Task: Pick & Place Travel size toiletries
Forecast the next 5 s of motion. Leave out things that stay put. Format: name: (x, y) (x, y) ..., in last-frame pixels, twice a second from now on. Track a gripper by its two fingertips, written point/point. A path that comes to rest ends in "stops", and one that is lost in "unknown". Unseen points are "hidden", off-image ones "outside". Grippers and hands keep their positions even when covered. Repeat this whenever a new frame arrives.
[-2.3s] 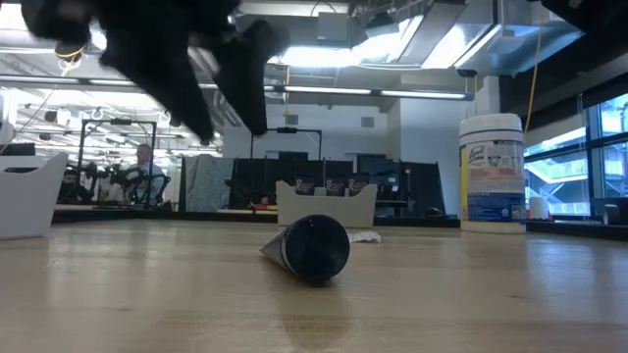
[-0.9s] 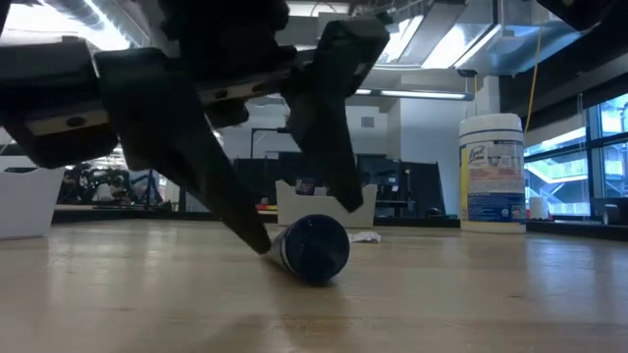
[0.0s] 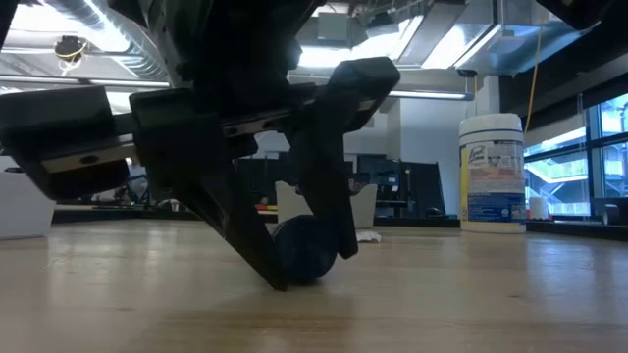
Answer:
dark blue toiletry tube: (300, 249) (293, 204) (286, 126) hidden hidden hidden hidden hidden hidden hidden hidden
robot's left gripper: (344, 258)/(286, 286) (340, 260)/(288, 285) (357, 90)/(300, 89) outside outside outside outside outside outside outside outside

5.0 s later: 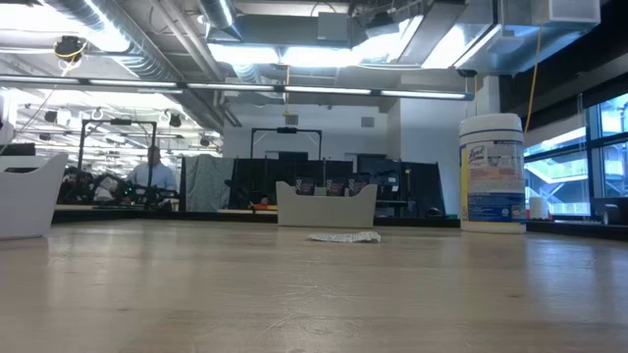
dark blue toiletry tube: hidden hidden hidden (357, 56) (372, 51) (372, 59) (365, 50) (351, 31) (342, 27) (334, 23) (325, 21)
robot's left gripper: outside outside outside outside (263, 3)/outside (278, 13)/outside (294, 54)/(283, 15) (309, 84)/(300, 31) (316, 61)/(302, 3) (307, 71)/(294, 13) (278, 41)/outside
robot's right gripper: outside outside outside (381, 52)/(381, 52) (405, 46)/(405, 46) (407, 35)/(407, 35) (418, 20)/(418, 20) (408, 7)/(408, 7) (394, 18)/(394, 18) (372, 18)/(372, 18) (367, 12)/(367, 12)

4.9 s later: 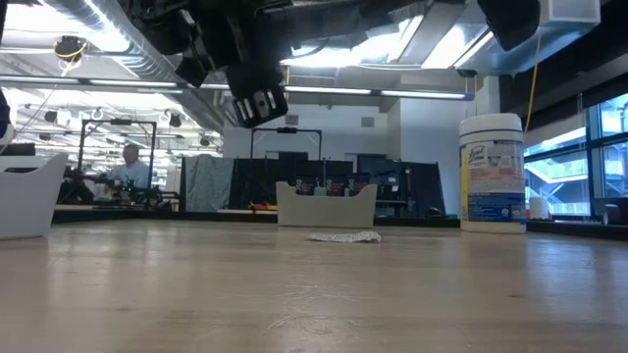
dark blue toiletry tube: (327, 21) (320, 22) (316, 22) (316, 20) (316, 16) (350, 35) (374, 29) (363, 12) (361, 11) stops
robot's left gripper: (280, 43)/outside (287, 51)/(273, 2) (283, 48)/outside (281, 42)/(271, 8) (281, 41)/(270, 5) (330, 76)/(316, 58) (354, 69)/(356, 68) (358, 34)/(363, 31) (359, 33)/(364, 29) (360, 23)/(366, 18) (360, 23)/(366, 19)
robot's right gripper: (368, 15)/(368, 15) (364, 8)/(364, 8) (354, 13)/(354, 13) (354, 13)/(354, 13) outside outside outside outside outside outside outside

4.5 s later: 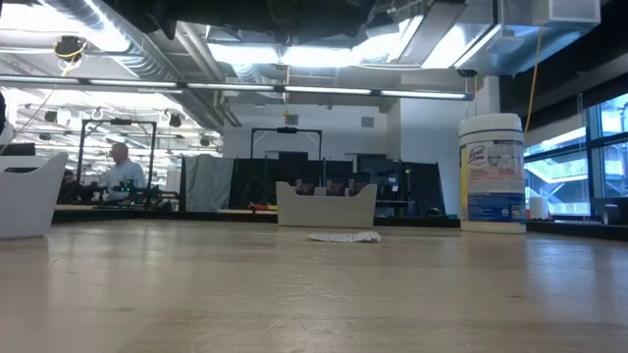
dark blue toiletry tube: (359, 7) (359, 7) (359, 7) (360, 33) (362, 64) (366, 92) (359, 109) (356, 132) (352, 149) (353, 171) (356, 187)
robot's left gripper: (360, 23)/(366, 18) (360, 23)/(366, 19) (360, 23)/(366, 19) (325, 50)/(336, 50) (269, 63)/(277, 56) (251, 60)/(259, 53) stops
robot's right gripper: outside outside outside outside (374, 38)/(374, 38) (375, 72)/(375, 72) (364, 91)/(364, 91) (360, 116)/(360, 116) (355, 132)/(355, 132) (354, 150)/(354, 150) (351, 168)/(351, 168)

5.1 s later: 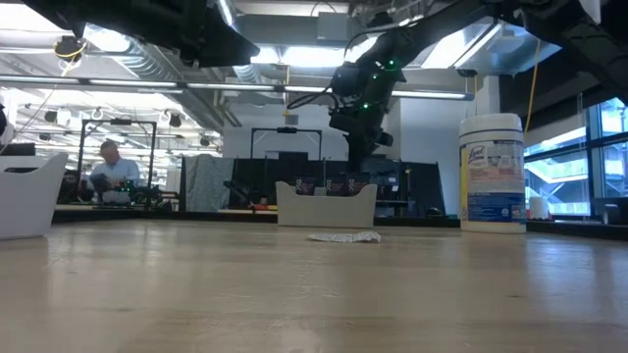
robot's right gripper: (350, 170)/(350, 170) (349, 171)/(349, 171) (350, 172)/(350, 172) (349, 182)/(349, 182) (348, 183)/(349, 183) (346, 184)/(352, 184) (339, 164)/(344, 165) (336, 131)/(342, 133) (341, 116)/(345, 119) (346, 109)/(348, 111) (353, 91)/(353, 91)

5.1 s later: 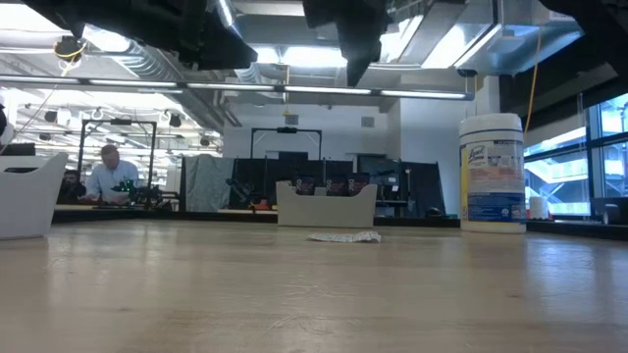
robot's left gripper: (250, 64)/(258, 58) (248, 71)/(255, 67) (248, 72)/(255, 67) (247, 74)/(255, 68) (247, 74)/(255, 67) (247, 74)/(255, 67) (249, 69)/(257, 62) (249, 72)/(258, 63) (249, 72)/(258, 63) (249, 72)/(258, 63) (248, 83)/(255, 73)
robot's right gripper: (353, 86)/(353, 86) (363, 36)/(363, 36) (403, 1)/(403, 2) (431, 86)/(431, 86) (437, 74)/(437, 74) (419, 129)/(419, 129) (407, 146)/(408, 148) (388, 187)/(395, 201) (381, 213)/(395, 229) (360, 223)/(373, 237) (368, 231)/(379, 244)

